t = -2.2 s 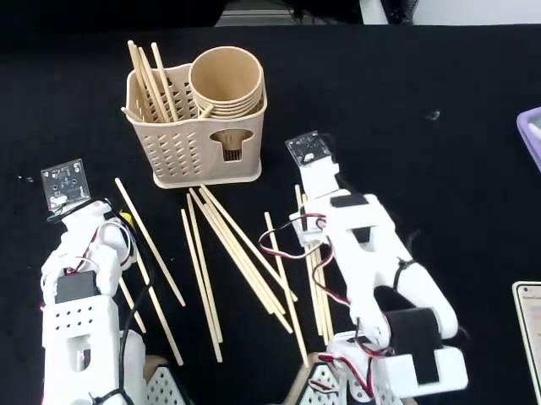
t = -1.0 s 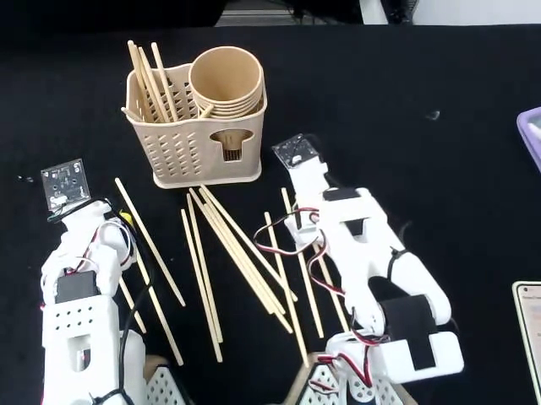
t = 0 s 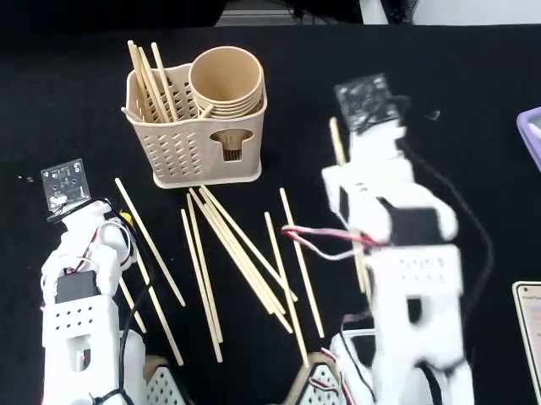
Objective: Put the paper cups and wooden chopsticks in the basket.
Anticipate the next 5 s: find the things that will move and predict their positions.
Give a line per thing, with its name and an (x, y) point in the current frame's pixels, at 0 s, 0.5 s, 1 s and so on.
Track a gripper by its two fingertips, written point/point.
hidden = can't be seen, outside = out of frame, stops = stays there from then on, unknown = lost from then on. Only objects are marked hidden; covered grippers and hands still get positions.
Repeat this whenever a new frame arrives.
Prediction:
wooden chopstick: (302, 262) (302, 262) (302, 262) (302, 262) (302, 262) (302, 262) (302, 262) (299, 264) (296, 265) (304, 258) (314, 249)
wooden chopstick: (352, 208) (242, 135) (203, 102) (165, 70) (175, 112) stops
wooden chopstick: (354, 211) (244, 148) (206, 114) (168, 81) hidden (184, 135) stops
wooden chopstick: (287, 289) (287, 289) (287, 289) (287, 289) (287, 289) (287, 289) (287, 289) (294, 287) (302, 284) (312, 277) (324, 268)
right gripper: (345, 194)/(357, 192) (228, 101)/(243, 95) (188, 68)/(202, 62) (148, 34)/(162, 29) (150, 46)/(184, 30) (221, 181)/(250, 167) (274, 260)/(299, 248) (277, 259)/(295, 249) (279, 258)/(291, 250) (290, 251)/(300, 245) (303, 243)/(314, 237)

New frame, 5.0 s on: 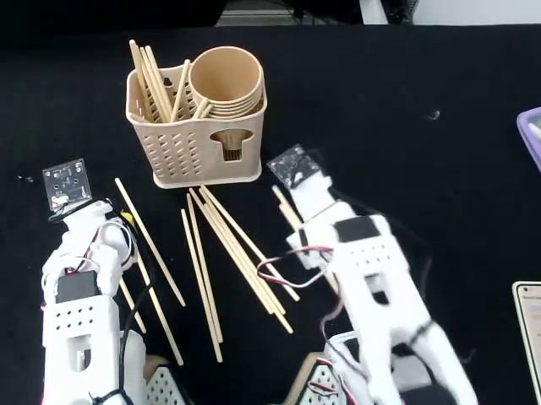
wooden chopstick: (314, 249) (301, 162) (219, 63) (167, 17) (153, 42) (152, 59) (155, 76) (158, 89) stops
wooden chopstick: (324, 268) (308, 189) (221, 81) (168, 28) (153, 53) (154, 72) (159, 91) (163, 105) stops
left gripper: (119, 221)/(127, 217) (119, 221)/(127, 217) (119, 221)/(127, 217) (119, 221)/(127, 217) (119, 221)/(127, 217) (112, 215)/(120, 211) (102, 208)/(110, 205) (92, 204)/(101, 200) (77, 211)/(93, 206) (73, 217)/(93, 211) (71, 211)/(97, 200)
right gripper: (303, 243)/(314, 237) (289, 164)/(303, 158) (207, 66)/(225, 59) (151, 7)/(170, 6) (142, 41)/(157, 35) (195, 103)/(209, 97) (263, 172)/(278, 168) (317, 229)/(332, 226) (318, 235)/(333, 232) (316, 238)/(331, 235) (315, 239)/(330, 235)

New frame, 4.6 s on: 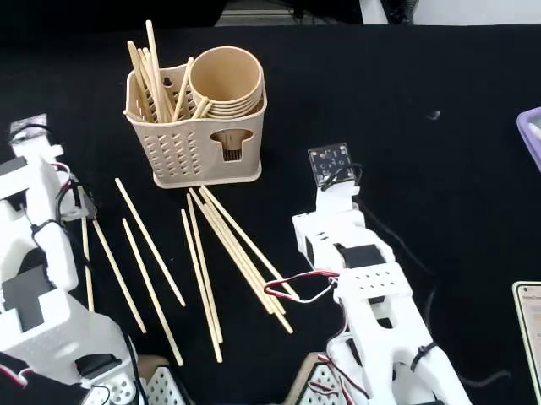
wooden chopstick: (114, 264) (114, 264) (114, 264) (109, 264) (101, 265) (103, 265) (100, 264) hidden hidden hidden (48, 257)
wooden chopstick: (87, 260) (87, 260) (87, 260) (88, 260) (90, 261) (90, 261) (88, 261) hidden hidden hidden (46, 257)
left gripper: (73, 218)/(93, 213) (71, 209)/(98, 197) (77, 226)/(105, 217) (80, 232)/(102, 225) (83, 222)/(97, 219) (83, 222)/(101, 217) (83, 239)/(106, 232) (78, 227)/(90, 227) (64, 193)/(75, 193) (55, 196)/(66, 196) (51, 229)/(64, 230)

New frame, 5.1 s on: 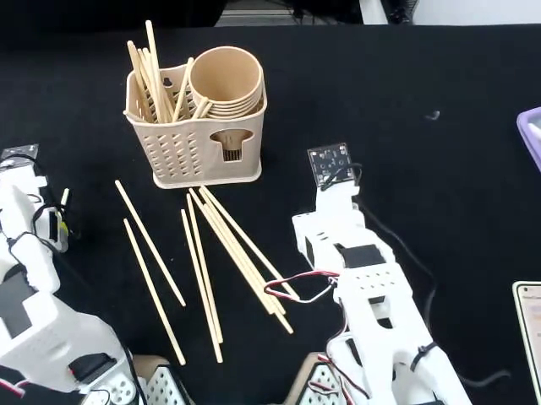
wooden chopstick: (158, 89) (158, 89) (158, 89) (158, 89) (158, 89) (158, 89) (158, 89) (158, 89) hidden hidden (160, 105)
wooden chopstick: (48, 257) (45, 259) hidden hidden (22, 262) hidden (22, 105) (62, 38) (109, 46) hidden (158, 114)
wooden chopstick: (46, 257) (43, 259) hidden hidden (19, 262) hidden (19, 105) (59, 38) (107, 48) hidden (180, 134)
left gripper: (50, 236)/(63, 237) (41, 243)/(57, 245) (40, 246)/(55, 247) (39, 248)/(53, 249) (27, 240)/(38, 240) (25, 204)/(35, 203) (15, 113)/(27, 109) (55, 19)/(71, 18) (98, 9)/(117, 7) (134, 16)/(156, 13) (74, 113)/(87, 111)
right gripper: (315, 239)/(330, 235) (315, 241)/(330, 238) (315, 241)/(330, 238) (315, 241)/(330, 238) (315, 241)/(330, 238) (315, 241)/(330, 238) (315, 241)/(330, 238) (315, 241)/(330, 238) (315, 241)/(330, 238) (315, 241)/(330, 238) (284, 258)/(299, 250)

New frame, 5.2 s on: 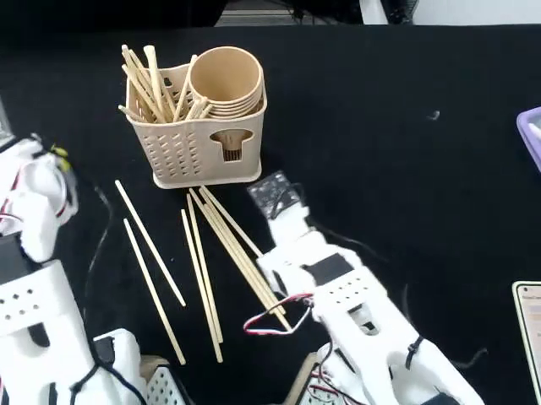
wooden chopstick: (250, 243) (250, 244) (249, 244) (245, 251) (266, 251) (256, 263) (251, 267) (249, 268) (265, 259) (281, 261) (289, 268)
wooden chopstick: (242, 251) (242, 251) (242, 250) (241, 254) (264, 252) (253, 264) (248, 268) (246, 270) (263, 263) (279, 265) (285, 271)
wooden chopstick: (231, 251) (230, 252) (229, 252) (225, 255) (222, 256) (220, 258) stops
wooden chopstick: (249, 268) (248, 269) (247, 270) (243, 272) (242, 275) stops
left gripper: (51, 152)/(59, 149) (65, 185)/(73, 181) (80, 217)/(88, 214) (89, 239)/(97, 235) (95, 239)/(103, 236) (107, 242)/(115, 239) (111, 243)/(120, 239) stops
right gripper: (272, 265)/(286, 255) (262, 265)/(277, 254) (251, 264)/(268, 252) (243, 264)/(255, 254) (262, 256)/(271, 248) (254, 269)/(264, 261) (248, 274)/(258, 265) (245, 274)/(254, 266) (262, 265)/(270, 256) (283, 271)/(291, 263) (283, 275)/(295, 263)

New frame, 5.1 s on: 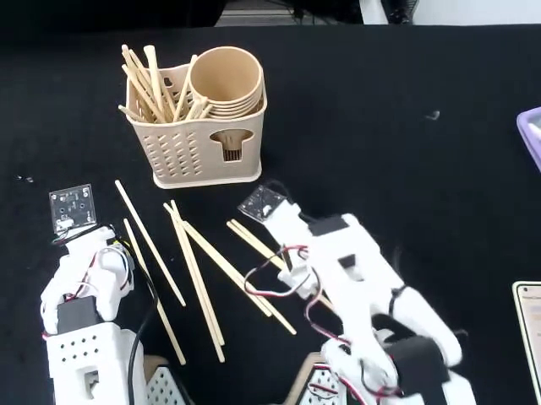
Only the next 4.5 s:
wooden chopstick: (290, 269) (288, 265) (274, 238) (220, 168) (182, 68) (158, 61) (161, 103) stops
wooden chopstick: (286, 273) (285, 268) (273, 241) (217, 170) (176, 68) (158, 64) (177, 120) stops
right gripper: (282, 275)/(295, 262) (283, 268)/(292, 260) (274, 247)/(283, 238) (224, 186)/(237, 177) (169, 75)/(186, 68) (147, 54)/(164, 48) (152, 64)/(179, 51) (177, 132)/(201, 118) (202, 199)/(223, 186) (227, 267)/(244, 253)

